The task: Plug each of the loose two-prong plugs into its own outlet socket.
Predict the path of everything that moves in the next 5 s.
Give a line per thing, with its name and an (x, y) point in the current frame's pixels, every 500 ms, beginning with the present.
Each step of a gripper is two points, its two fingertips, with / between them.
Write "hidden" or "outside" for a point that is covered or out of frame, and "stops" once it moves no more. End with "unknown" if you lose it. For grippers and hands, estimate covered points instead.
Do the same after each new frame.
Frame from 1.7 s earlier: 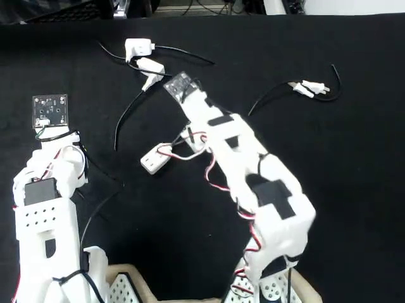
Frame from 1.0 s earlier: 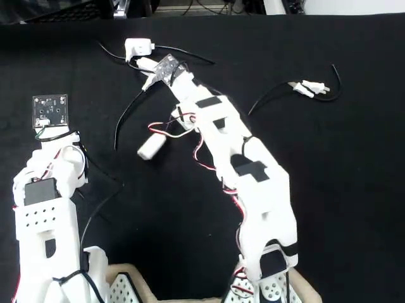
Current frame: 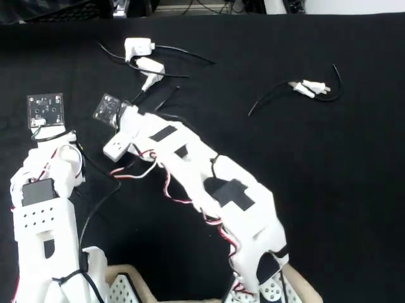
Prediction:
white outlet socket with black cord: (120, 145) hidden hidden hidden (156, 171) (156, 171) (156, 171) (156, 171) hidden (163, 177) (163, 177)
left gripper: (75, 172)/(66, 173) (64, 174)/(55, 175) (53, 175)/(44, 178) stops
right gripper: (146, 128)/(152, 121) (138, 134)/(144, 126) (129, 140)/(135, 131) (150, 152)/(160, 141) (171, 163)/(184, 152) (180, 167)/(193, 156) (186, 170)/(199, 158) (175, 176)/(188, 163) (156, 182)/(170, 167) (161, 179)/(176, 167) (164, 178)/(179, 166)

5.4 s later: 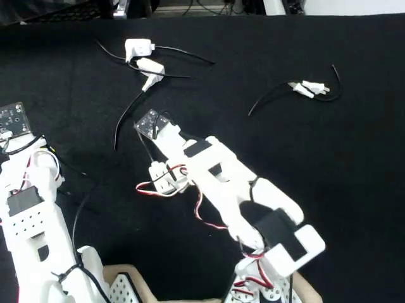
left gripper: (55, 177)/(46, 180) (84, 174)/(75, 174) (122, 171)/(114, 167) (157, 178)/(150, 171) (165, 187)/(159, 179) (161, 192)/(155, 183) (166, 189)/(160, 180) (173, 187)/(167, 179) (175, 186)/(170, 177) stops
right gripper: (167, 173)/(182, 160) (199, 160)/(215, 150) (243, 145)/(262, 140) (261, 139)/(280, 136) stops

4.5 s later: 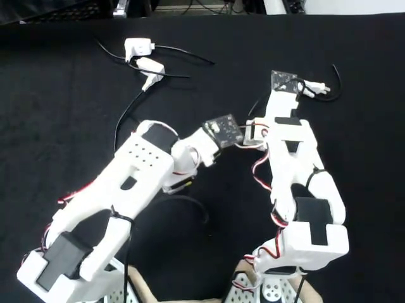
white outlet socket with black cord: (161, 177) (161, 177) (161, 177) (161, 177) (161, 174) (164, 172) (163, 171) (161, 171) (159, 170) (158, 170) (153, 174)
white two-prong plug with black cord: hidden hidden hidden hidden hidden (164, 186) (160, 186) (155, 186) (151, 186) (147, 187) (144, 193)
left gripper: (177, 182)/(171, 174) (177, 184)/(171, 176) (175, 185)/(169, 176) (171, 184)/(165, 175) (177, 182)/(170, 174) (182, 177)/(172, 169) (187, 178)/(166, 170) (173, 171)/(151, 163) (134, 149)/(112, 144) (98, 144)/(75, 140) (97, 181)/(75, 182)
right gripper: (261, 139)/(280, 136) (261, 139)/(280, 136) (261, 139)/(280, 136) (261, 139)/(280, 136) (261, 139)/(280, 136) (261, 139)/(280, 136) (261, 139)/(280, 136) (256, 139)/(276, 136) (232, 140)/(252, 135) (199, 142)/(219, 133) (150, 152)/(168, 140)

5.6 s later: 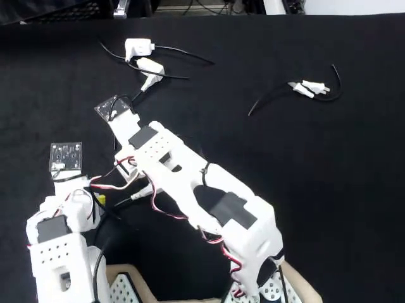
white outlet socket with black cord: (152, 175) (147, 179) (138, 149) (134, 108) (131, 67) (132, 68) stops
white two-prong plug with black cord: (144, 193) (139, 200) (132, 167) (127, 121) (122, 75) (122, 79) (122, 83) stops
left gripper: (103, 201)/(83, 203) (103, 198)/(82, 202) (103, 198)/(82, 202) (101, 195)/(81, 200) (100, 193)/(80, 198) (102, 195)/(81, 200) (104, 197)/(83, 201) (104, 198)/(84, 201) (104, 198)/(84, 201) (94, 191)/(72, 197) (81, 184)/(58, 191)
right gripper: (134, 168)/(151, 156) (137, 167)/(146, 160) (128, 138)/(137, 131) (125, 94)/(134, 86) (122, 49)/(130, 42) (123, 39)/(133, 31) (124, 30)/(136, 21) (200, 30)/(225, 21) (259, 70)/(282, 69) (261, 96)/(282, 95) (252, 116)/(271, 114)

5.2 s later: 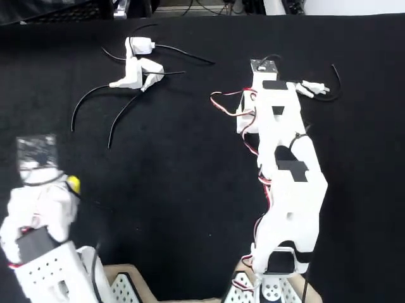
white outlet socket with black cord: hidden hidden hidden hidden hidden hidden hidden hidden hidden (92, 165) (127, 182)
left gripper: (76, 181)/(52, 188) outside outside outside outside outside outside outside outside (99, 169)/(88, 158) (135, 185)/(124, 174)

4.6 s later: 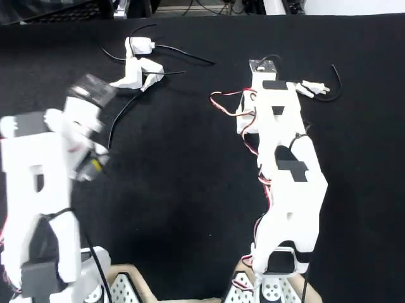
white outlet socket with black cord: (92, 165) (139, 188) (162, 202) (156, 205) (151, 208) (149, 207) (149, 206) (143, 197) (97, 179) (50, 161) (0, 172)
left gripper: (99, 169)/(88, 158) (148, 191)/(137, 180) (170, 205)/(161, 193) (164, 209)/(155, 197) (158, 213)/(148, 200) (139, 229)/(133, 200) (128, 232)/(126, 200) (124, 207)/(121, 196) outside outside outside

